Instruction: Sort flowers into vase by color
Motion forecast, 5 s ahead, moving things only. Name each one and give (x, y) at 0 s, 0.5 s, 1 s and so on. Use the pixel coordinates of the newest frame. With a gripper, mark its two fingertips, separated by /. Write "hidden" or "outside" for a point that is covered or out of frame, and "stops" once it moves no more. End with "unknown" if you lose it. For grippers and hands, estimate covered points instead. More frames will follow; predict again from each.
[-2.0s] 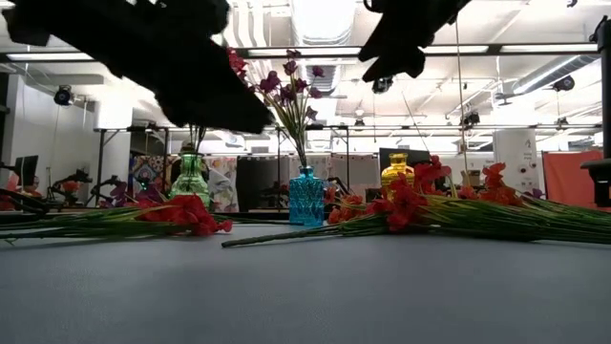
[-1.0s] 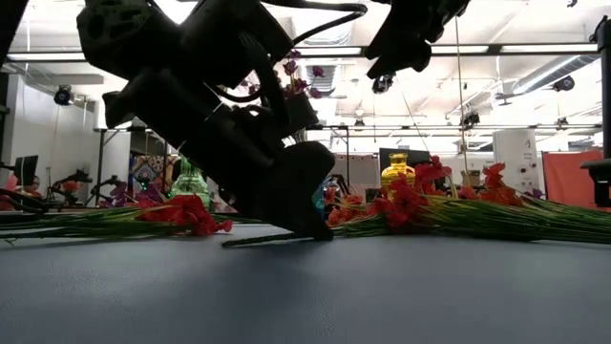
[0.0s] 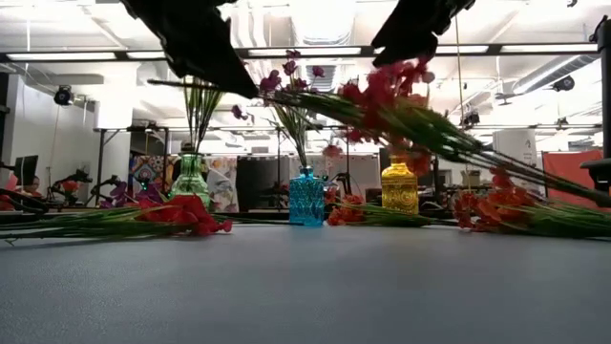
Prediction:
orange flower bunch: (310, 109) (314, 88) (289, 92) (277, 81) (313, 25) (312, 4) (299, 28) (305, 29) (292, 28) (271, 24) (266, 26)
red flower bunch: (458, 143) (409, 150) (390, 176) (386, 198) (379, 195) (396, 223) (373, 234) (368, 235) (394, 238) (399, 237) (401, 237)
robot's left gripper: (253, 95)/(253, 95) (268, 71)/(268, 71) (252, 79)/(252, 79) (215, 81)/(215, 81) outside outside (231, 22)/(232, 22) (244, 22)/(245, 21) (209, 22)/(209, 22) (223, 26)/(223, 26) (231, 56)/(231, 56)
robot's right gripper: (373, 48)/(374, 66) (365, 49)/(358, 67) (402, 127)/(399, 130) (397, 56)/(393, 69) (369, 138)/(369, 142) (381, 144)/(381, 148) (366, 57)/(362, 71) (327, 178)/(331, 178) (367, 203)/(371, 201) (347, 106)/(349, 117) (299, 49)/(306, 72)

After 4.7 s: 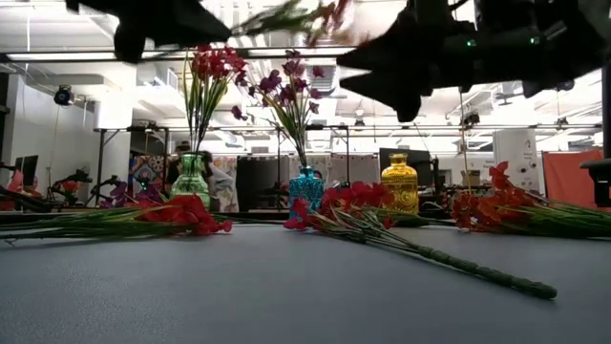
orange flower bunch: (263, 23) (268, 28) (274, 33) (280, 38) (354, 36) (393, 57) (393, 82) (393, 106) (392, 118) stops
robot's left gripper: (227, 35)/(228, 35) (238, 63)/(238, 63) (250, 64)/(251, 63) (229, 65)/(237, 54) (215, 38)/(221, 23) outside (210, 16)/(215, 9) (209, 18)/(214, 11) (208, 24)/(213, 17) (181, 99)/(184, 86) (53, 192)/(55, 182)
robot's right gripper: (339, 63)/(340, 82) (274, 34)/(285, 66) (254, 35)/(264, 57) (260, 49)/(261, 50) (358, 65)/(359, 66) (383, 89)/(384, 89) (381, 105)/(382, 105) (383, 118)/(391, 119) (398, 120)/(414, 123) (408, 112)/(425, 116) (405, 107)/(421, 113)

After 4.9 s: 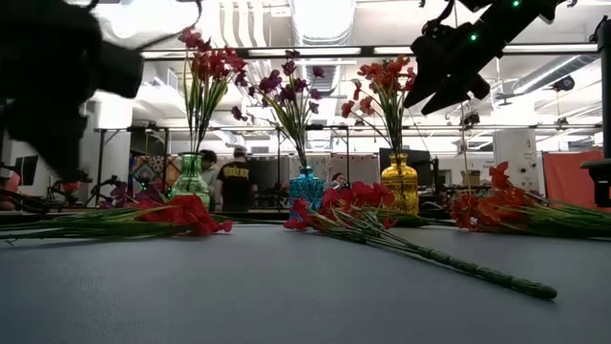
red flower bunch: (122, 220) (120, 217) (133, 189) (170, 123) (207, 56) (215, 44) (215, 45) (223, 41) (254, 23) (252, 22) (232, 36)
robot's left gripper: (71, 180)/(73, 168) (43, 243)/(48, 245) (47, 238)/(47, 239) (153, 161)/(153, 161) outside (233, 2)/(233, 2) (234, 11)/(234, 11) (228, 13)/(228, 2) (121, 117)/(116, 99) (120, 69)/(113, 48) (74, 106)/(72, 93)
robot's right gripper: (405, 108)/(421, 113) (403, 109)/(419, 115) (401, 105)/(417, 113) (403, 90)/(415, 101) (339, 35)/(340, 59) outside outside outside outside outside (218, 22)/(218, 22)

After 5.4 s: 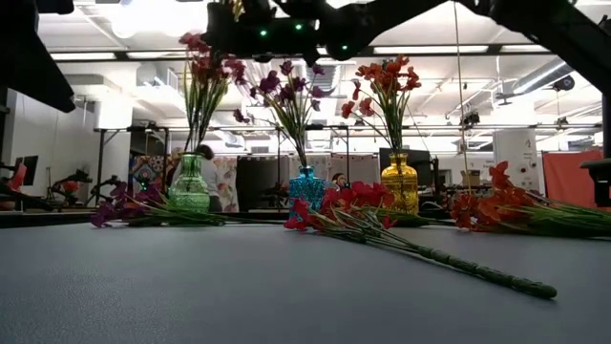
red flower bunch: (220, 48) (212, 62) (211, 60) (210, 60) (210, 60) (210, 61) (208, 72) (206, 82) (205, 93) (204, 95) (204, 98)
robot's right gripper: (202, 38)/(202, 39) (194, 51)/(195, 51) (194, 47)/(194, 47) (195, 43)/(195, 44) (195, 38)/(195, 38) (195, 45)/(195, 45) (194, 50)/(199, 52) (196, 72)/(207, 75) (194, 71)/(213, 77) (194, 42)/(214, 52) (194, 48)/(215, 59)

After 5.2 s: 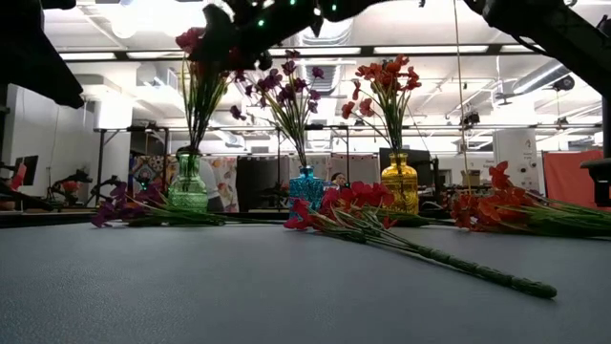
robot's left gripper: (79, 104)/(78, 94) (80, 104)/(77, 94) (82, 103)/(80, 92) (141, 36)/(147, 29) (172, 75)/(186, 77) (205, 74)/(218, 76) (207, 83)/(220, 84) (179, 88)/(188, 91) (139, 104)/(144, 105) (88, 90)/(88, 85) (35, 80)/(25, 67)
robot's right gripper: (190, 57)/(211, 66) (187, 59)/(208, 67) (198, 42)/(217, 51) outside outside outside outside outside/(391, 2) (401, 28)/(418, 47) (426, 88)/(434, 102) (505, 174)/(506, 169)

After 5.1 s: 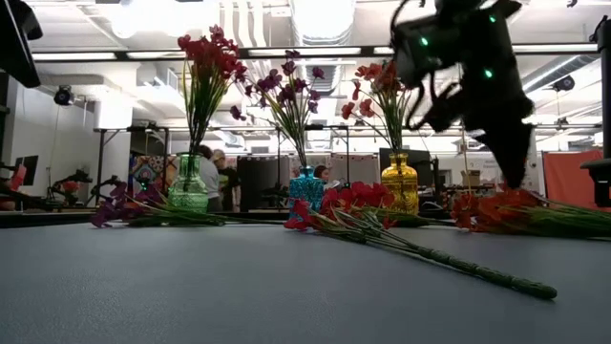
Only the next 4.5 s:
red flower bunch: (401, 237) (401, 237) (401, 237) (401, 237) (401, 237) (411, 242) (418, 246) stops
orange flower bunch: (384, 213) (384, 213) (384, 213) (384, 213) (382, 213) (379, 214) (372, 205) (367, 202) (363, 208) (361, 213)
robot's left gripper: (33, 84)/(22, 70) (32, 83)/(20, 67) (16, 80)/outside (16, 78)/(5, 61) (120, 54)/(122, 42) (127, 57)/(130, 47) (127, 57)/(131, 47) (130, 58)/(134, 49) (137, 60)/(141, 51) (149, 58)/(154, 51)
robot's right gripper: (522, 185)/(523, 176) (446, 170)/(449, 159) (414, 203)/(419, 193) (419, 222)/(424, 213) (423, 232)/(425, 230) (425, 229)/(425, 229) (430, 222)/(430, 222) (418, 197)/(413, 199) (410, 247)/(399, 244) (386, 236)/(386, 236)

